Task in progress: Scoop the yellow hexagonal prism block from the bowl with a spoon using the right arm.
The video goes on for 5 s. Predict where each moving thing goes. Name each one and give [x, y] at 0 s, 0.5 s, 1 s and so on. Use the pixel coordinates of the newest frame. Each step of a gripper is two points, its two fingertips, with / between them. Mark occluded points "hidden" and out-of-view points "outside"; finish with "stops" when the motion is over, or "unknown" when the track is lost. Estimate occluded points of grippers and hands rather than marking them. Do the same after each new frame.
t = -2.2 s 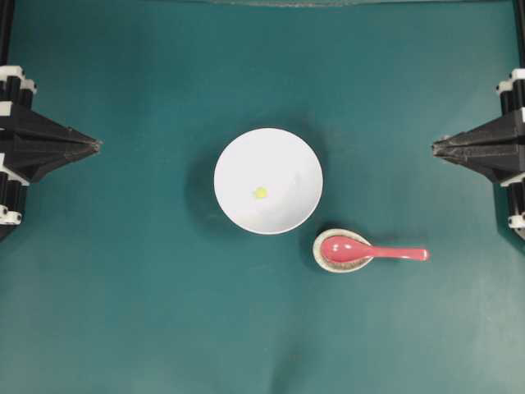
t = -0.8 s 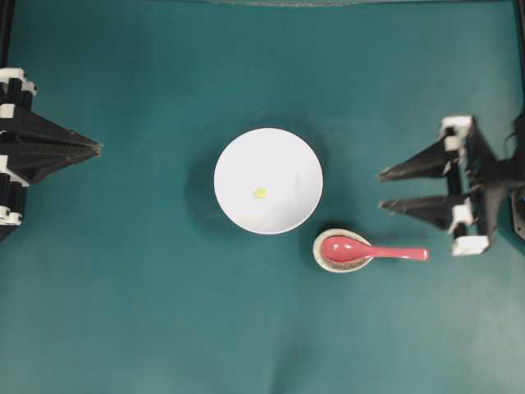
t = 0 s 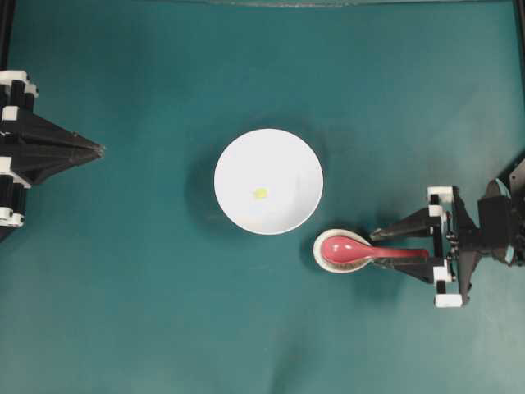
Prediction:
red spoon: [372, 250] [372, 250] [372, 250] [372, 250] [371, 246] [372, 227] [353, 200] [335, 183] [318, 168] [319, 173] [319, 180]
robot's right gripper: [381, 270]/[379, 224] [388, 280]/[388, 235] [387, 274]/[390, 231] [388, 272]/[390, 232] [389, 266]/[390, 238] [391, 243]/[393, 215] [373, 213]/[376, 187] [360, 177]/[364, 153] [336, 176]/[340, 152] [329, 176]/[337, 152] [327, 190]/[335, 165]

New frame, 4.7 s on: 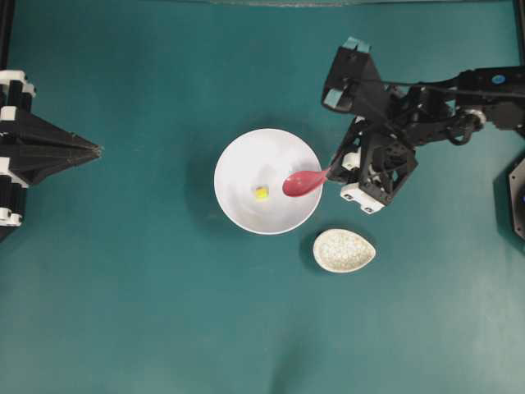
red spoon: [320, 176] [318, 182] [311, 186] [296, 181] [280, 173] [278, 161] [326, 207] [363, 231] [365, 236] [365, 246] [369, 252]
robot's right gripper: [330, 184]/[338, 159] [327, 191]/[336, 166] [323, 195]/[331, 170] [307, 193]/[314, 170] [290, 186]/[296, 166] [288, 172]/[294, 151] [347, 221]/[351, 198] [393, 250]/[398, 230] [387, 250]/[391, 232] [385, 260]/[393, 226] [378, 261]/[384, 216]

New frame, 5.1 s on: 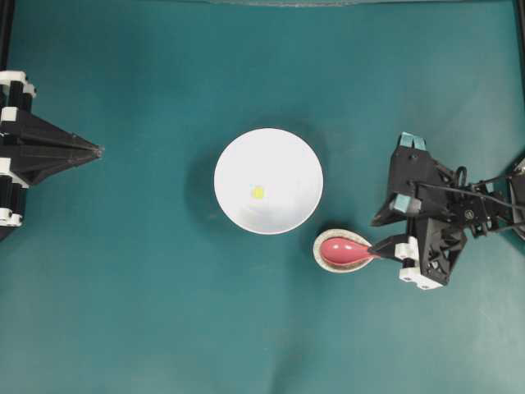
red spoon: [370, 252] [370, 252] [370, 252] [371, 252] [371, 252] [371, 252] [371, 251] [377, 245] [372, 219] [362, 184] [331, 178]
robot's right gripper: [373, 261]/[378, 216] [370, 274]/[363, 230] [384, 250]/[378, 208] [385, 264]/[382, 221] [389, 270]/[387, 227] [386, 272]/[385, 229] [386, 271]/[384, 232] [393, 262]/[391, 234] [388, 235]/[388, 206] [376, 194]/[377, 166] [343, 188]/[345, 160]

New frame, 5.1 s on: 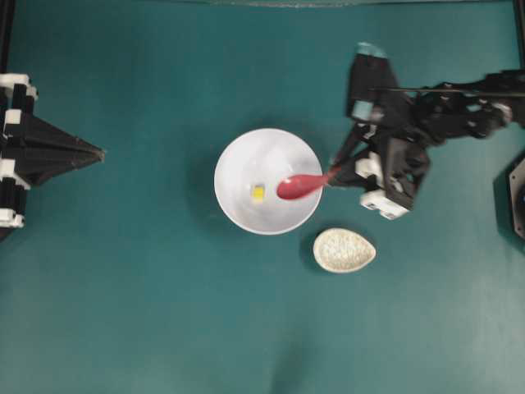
red spoon: [322, 178] [313, 172] [308, 182] [295, 183] [282, 177] [272, 171] [272, 170] [270, 167] [271, 158] [283, 145] [302, 138]
yellow hexagonal block: [258, 193] [258, 193] [258, 193] [252, 190] [241, 184] [230, 179] [230, 178] [229, 172] [230, 162] [241, 145] [261, 137]
robot's right gripper: [332, 188]/[334, 160] [319, 181]/[322, 153] [315, 190]/[318, 163] [301, 192]/[304, 166] [281, 184]/[285, 157] [274, 180]/[278, 154] [271, 180]/[275, 153] [271, 180]/[275, 153] [278, 172]/[282, 144] [290, 159]/[295, 129] [319, 154]/[324, 124]

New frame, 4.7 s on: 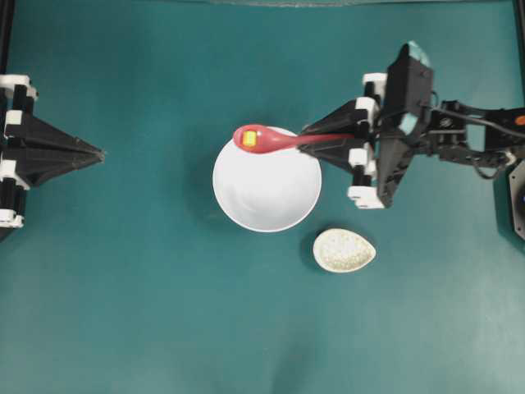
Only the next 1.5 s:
red spoon: [290, 140] [310, 137] stops
yellow hexagonal block: [249, 139] [269, 135] stops
robot's right gripper: [303, 156]/[309, 126] [326, 154]/[330, 123] stops

